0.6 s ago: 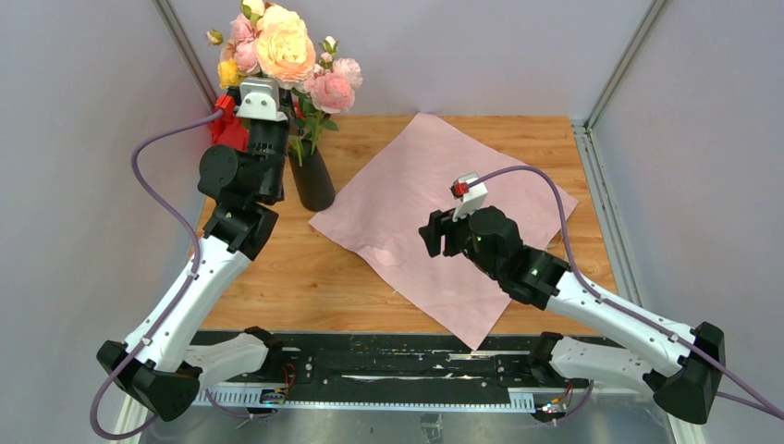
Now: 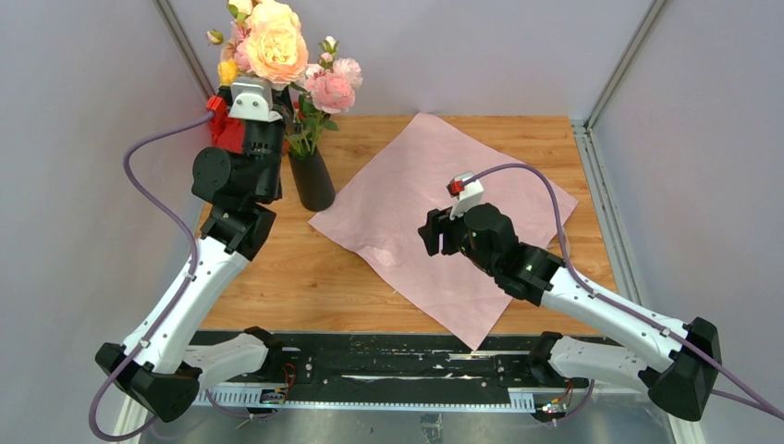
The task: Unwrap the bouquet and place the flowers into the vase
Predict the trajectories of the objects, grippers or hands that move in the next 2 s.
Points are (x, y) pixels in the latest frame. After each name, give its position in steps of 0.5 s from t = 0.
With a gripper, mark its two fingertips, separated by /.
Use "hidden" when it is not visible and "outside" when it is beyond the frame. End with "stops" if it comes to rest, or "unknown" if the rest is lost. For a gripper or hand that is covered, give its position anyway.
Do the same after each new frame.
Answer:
peach rose stem: (274, 55) (308, 71) (311, 88) (311, 95) (311, 101)
robot's left gripper: (285, 66)/(285, 66) (306, 88)/(306, 88) (306, 112)/(306, 112) (283, 115)/(325, 114) (298, 129)/(339, 133)

